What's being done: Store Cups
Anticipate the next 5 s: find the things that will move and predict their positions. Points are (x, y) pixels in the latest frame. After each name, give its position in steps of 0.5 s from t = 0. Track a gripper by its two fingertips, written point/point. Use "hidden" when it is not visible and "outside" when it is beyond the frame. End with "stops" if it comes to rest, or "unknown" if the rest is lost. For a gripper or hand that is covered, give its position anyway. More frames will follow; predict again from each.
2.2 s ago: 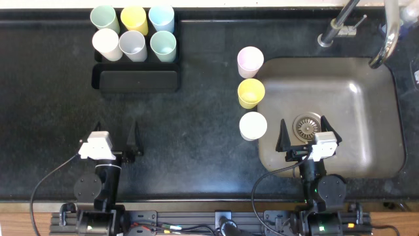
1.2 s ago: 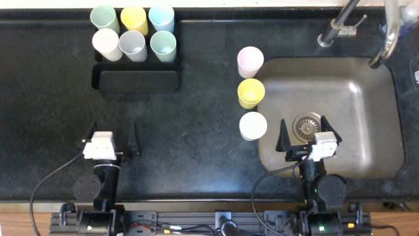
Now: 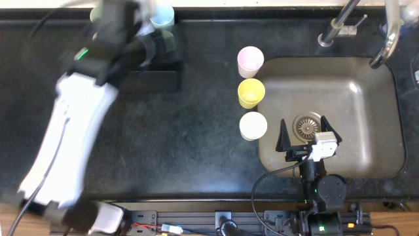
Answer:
pink cup: (250, 62) (250, 62) (250, 62) (250, 62) (250, 62) (200, 56) (138, 49) (75, 42) (105, 59) (105, 67) (104, 68)
robot's left gripper: (150, 42)/(186, 38) (205, 53)/(240, 51) (213, 58)/(245, 55) (217, 62)/(248, 59) (218, 61)/(248, 58) (224, 61)/(240, 58) (216, 40)/(217, 40) (59, 54)/(60, 54) (100, 73)/(100, 73) (88, 78)/(88, 78) (92, 76)/(92, 76)

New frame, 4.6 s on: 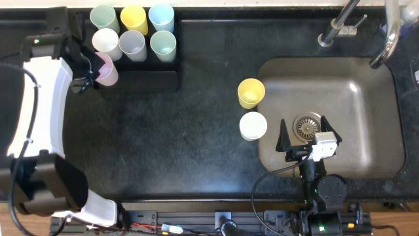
yellow cup: (251, 94) (251, 94) (251, 94) (251, 94) (251, 94) (251, 94) (251, 94) (251, 94) (250, 94) (246, 94) (228, 87)
robot's left gripper: (89, 77)/(89, 77) (91, 74)/(91, 74) (92, 76)/(92, 76) (93, 76)/(93, 75) (90, 84)/(101, 71) (91, 69)/(115, 44) (212, 83)/(244, 81) (210, 88)/(241, 85) (212, 93)/(243, 90) (226, 95)/(230, 95) (223, 91)/(223, 91)

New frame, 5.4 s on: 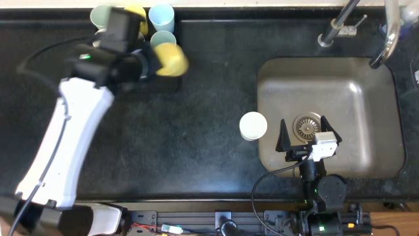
yellow cup: (170, 60) (134, 78) (132, 69) (133, 71) stops
robot's left gripper: (156, 67)/(156, 67) (123, 88)/(123, 88) (125, 81)/(125, 81) (127, 80)/(127, 80) (128, 84)/(128, 84) (127, 88)/(128, 83) (121, 98)/(131, 68) (78, 113)/(112, 98) (89, 110)/(128, 112) (89, 123)/(126, 120) (90, 122)/(126, 121)

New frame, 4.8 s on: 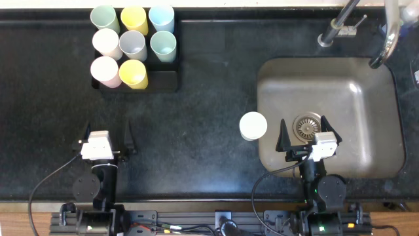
white cup: (253, 126) (253, 126) (253, 126) (253, 126) (253, 126) (253, 126) (253, 126) (253, 126) (253, 126) (251, 123) (231, 91)
robot's right gripper: (284, 119)/(321, 116) (284, 119)/(321, 116) (284, 119)/(321, 116) (278, 113)/(311, 113) (267, 95)/(299, 104) (258, 108)/(291, 111) (259, 110)/(292, 107) (256, 117)/(288, 112) (257, 121)/(288, 115) (263, 118)/(264, 118) (256, 112)/(257, 112)

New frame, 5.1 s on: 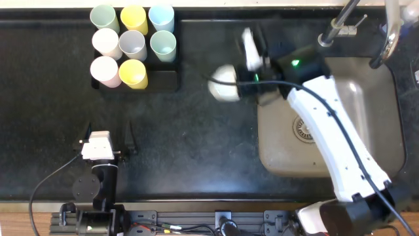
white cup: (226, 83) (183, 39) (167, 57) (167, 61) (166, 64) (165, 67) (166, 70) (165, 71) (160, 73) stops
robot's right gripper: (244, 87)/(244, 87) (197, 42)/(197, 42) (182, 58)/(182, 58) (182, 64)/(183, 64) (179, 63)/(179, 63) (178, 67)/(178, 67) (179, 69)/(179, 69) (180, 70)/(181, 70) (165, 70)/(196, 70) (173, 53)/(206, 53) (281, 17)/(324, 34)

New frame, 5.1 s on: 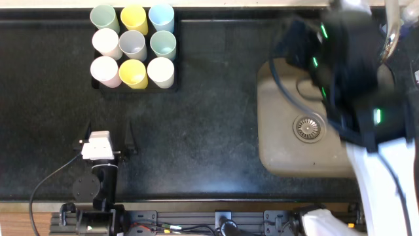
robot's right gripper: (287, 27)/(328, 42) (301, 109)/(337, 117) (297, 144)/(332, 153) (303, 148)/(328, 156) (299, 146)/(334, 156) (297, 111)/(340, 109) (293, 117)/(333, 112) (286, 120)/(325, 114) stops

